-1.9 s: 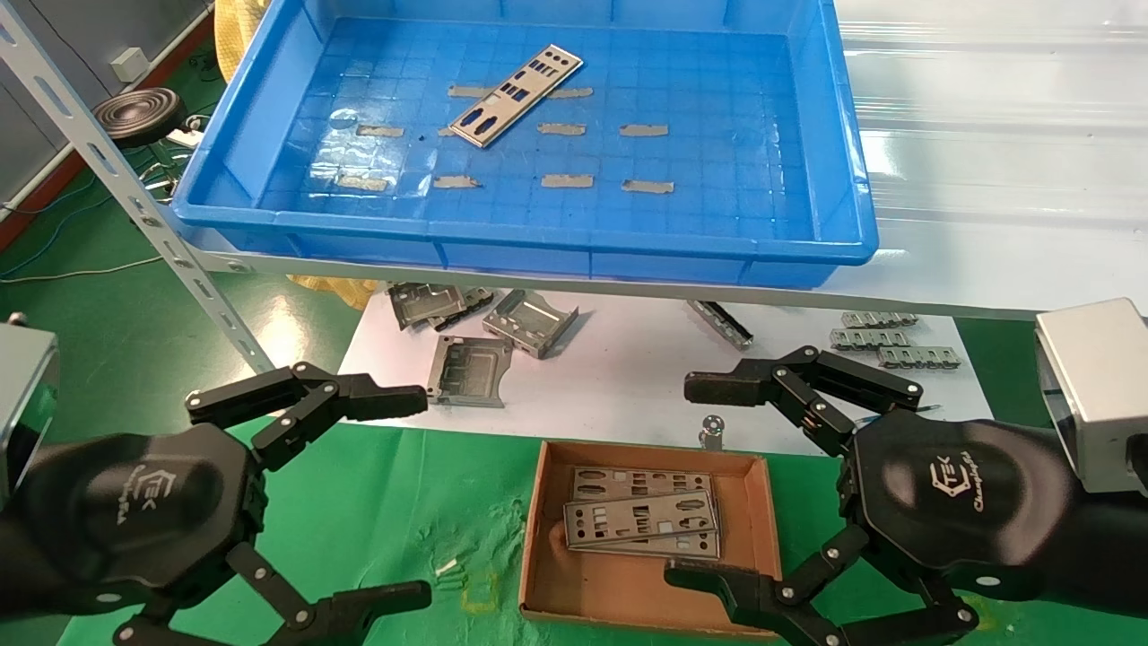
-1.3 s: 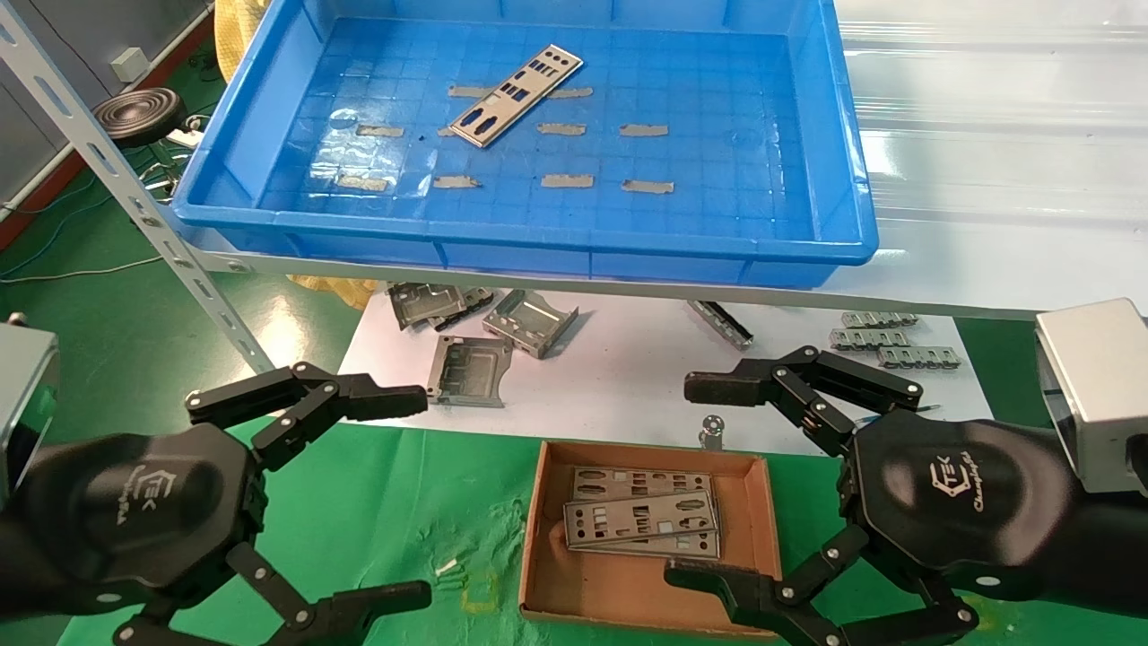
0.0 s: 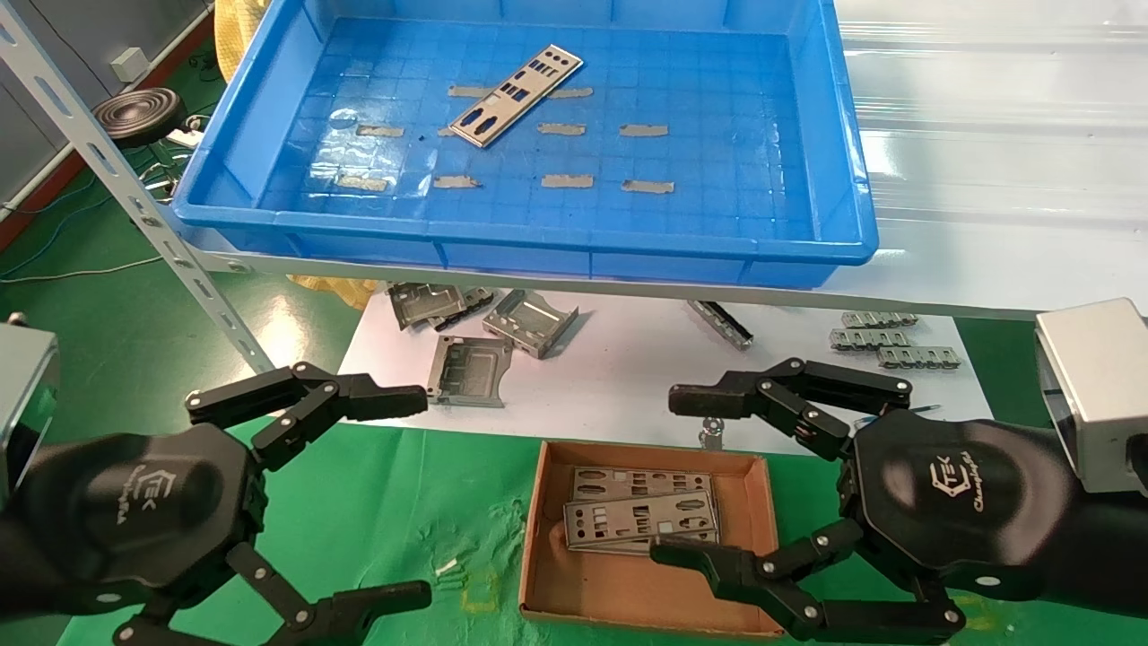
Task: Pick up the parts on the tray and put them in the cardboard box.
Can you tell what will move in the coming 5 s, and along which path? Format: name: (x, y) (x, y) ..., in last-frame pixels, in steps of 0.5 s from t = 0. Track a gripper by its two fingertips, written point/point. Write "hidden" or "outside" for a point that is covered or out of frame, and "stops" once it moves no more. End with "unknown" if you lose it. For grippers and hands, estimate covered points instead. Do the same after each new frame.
perforated metal I/O plate: (517, 95) (517, 95) (517, 95) (517, 95) (517, 95) (517, 95) (517, 95) (517, 95) (517, 95) (519, 95) (519, 56)
robot's left gripper: (415, 576)/(414, 420) (415, 576)/(414, 420) (426, 565)/(423, 413) (519, 288)/(485, 197) (549, 115)/(499, 54) (543, 106)/(490, 56) (537, 96)/(480, 52) (545, 105)/(489, 63) (546, 105)/(495, 68) (544, 95)/(512, 73) (542, 55)/(520, 40)
robot's right gripper: (667, 562)/(674, 402) (649, 519)/(655, 432) (644, 485)/(646, 460) (644, 477)/(645, 468) (644, 477)/(645, 468) (644, 477)/(645, 468) (644, 477)/(645, 467) (645, 497)/(648, 450) (656, 539)/(662, 417) (673, 572)/(679, 396) (677, 579)/(683, 392)

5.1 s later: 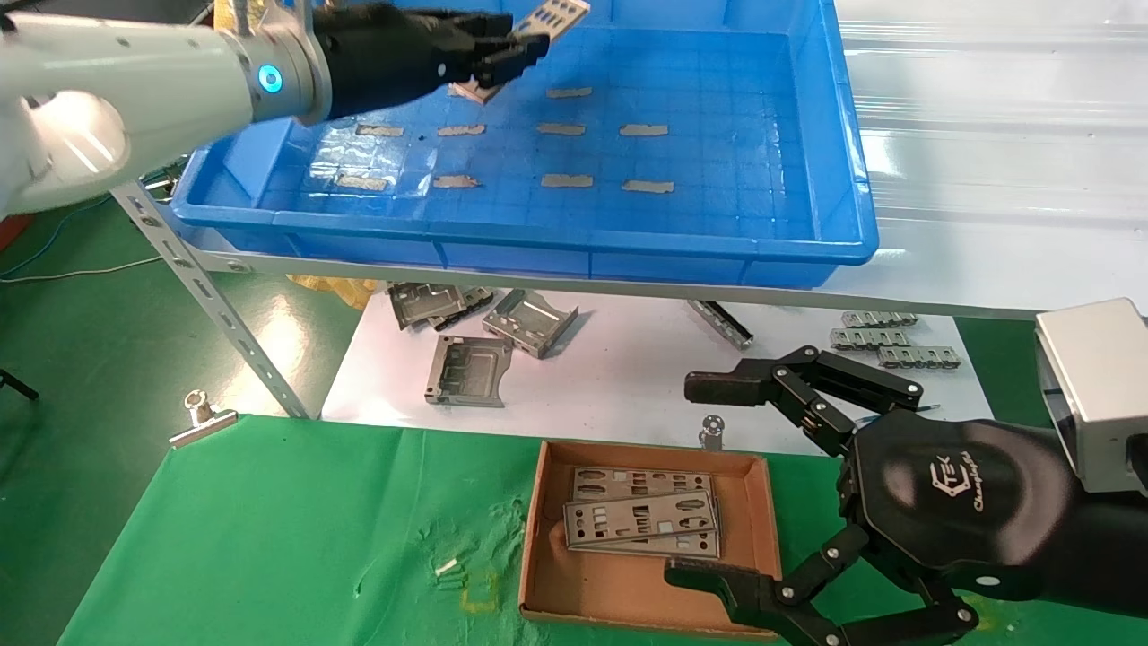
perforated metal I/O plate: (518, 47) (547, 50) (568, 220) (607, 404) (644, 494) stops
robot's left gripper: (543, 42)/(521, 28) (579, 54)/(560, 36) (591, 214)/(584, 179) (609, 408)/(608, 373) (649, 507)/(648, 475) (650, 524)/(650, 492) (660, 516)/(656, 463) (649, 480)/(632, 404) (632, 474)/(612, 388) (586, 456)/(564, 367) (523, 460)/(505, 359)

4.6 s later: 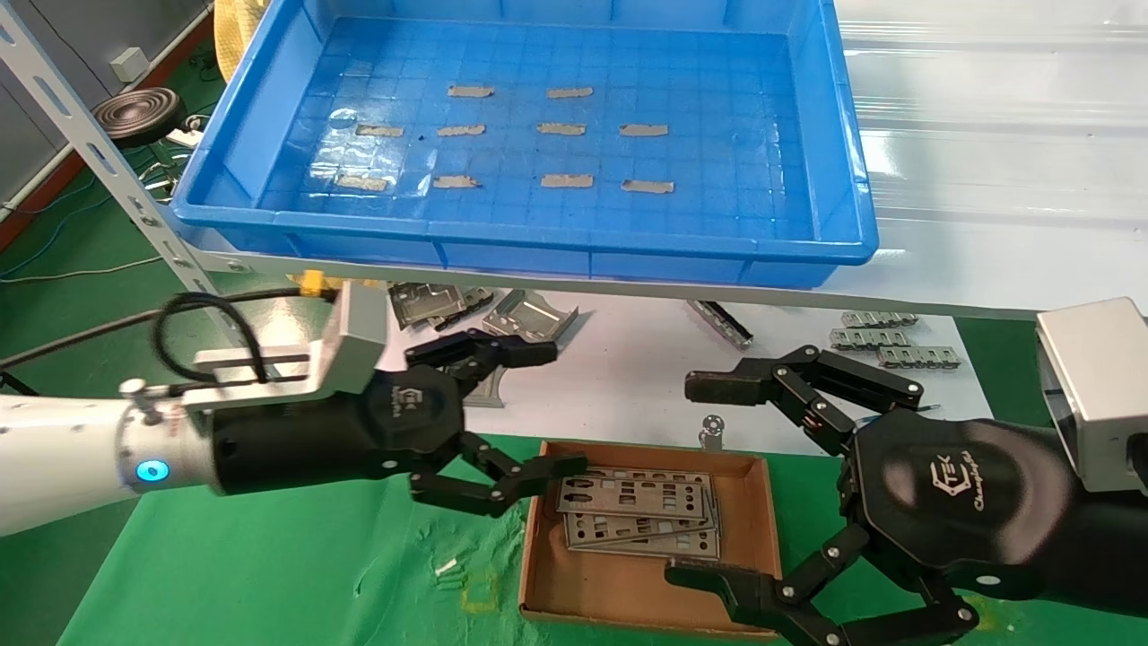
robot's left gripper: (574, 455)/(553, 364) (510, 466)/(492, 361) (443, 526)/(435, 391) (409, 590)/(411, 428) (413, 581)/(413, 423) stops

